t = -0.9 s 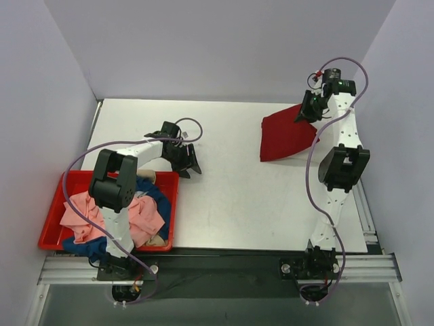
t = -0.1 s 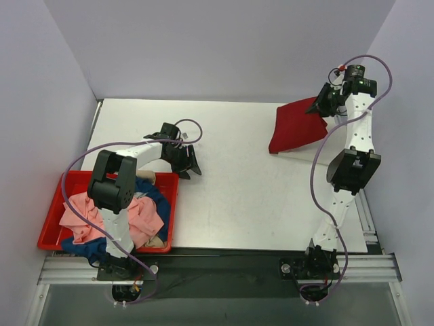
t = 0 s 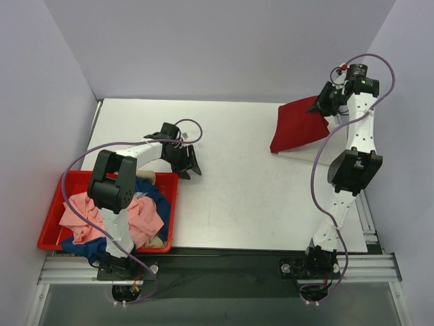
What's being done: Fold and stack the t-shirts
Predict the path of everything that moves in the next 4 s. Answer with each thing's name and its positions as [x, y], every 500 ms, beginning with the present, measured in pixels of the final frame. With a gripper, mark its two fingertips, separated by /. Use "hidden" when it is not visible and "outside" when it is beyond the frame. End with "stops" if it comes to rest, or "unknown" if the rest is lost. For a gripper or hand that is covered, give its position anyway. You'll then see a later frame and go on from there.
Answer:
folded red t-shirt: [298, 126] [302, 127] [304, 129] [306, 131] [309, 134] stops
robot's left gripper: [190, 178]/[201, 174] [191, 179]/[202, 174] [191, 180]/[202, 176] [189, 180]/[201, 176] [189, 177]/[201, 174] [191, 171]/[203, 169] [177, 167]/[190, 166] [172, 177]/[187, 176] [167, 175]/[183, 174]
robot's right gripper: [308, 112]/[310, 113] [313, 113]/[315, 114] [318, 118]/[320, 119] [321, 121]/[324, 123] [325, 124]/[339, 131] [317, 121]/[339, 130] [282, 133]/[304, 139] [263, 158]/[285, 163] [253, 172]/[276, 175]

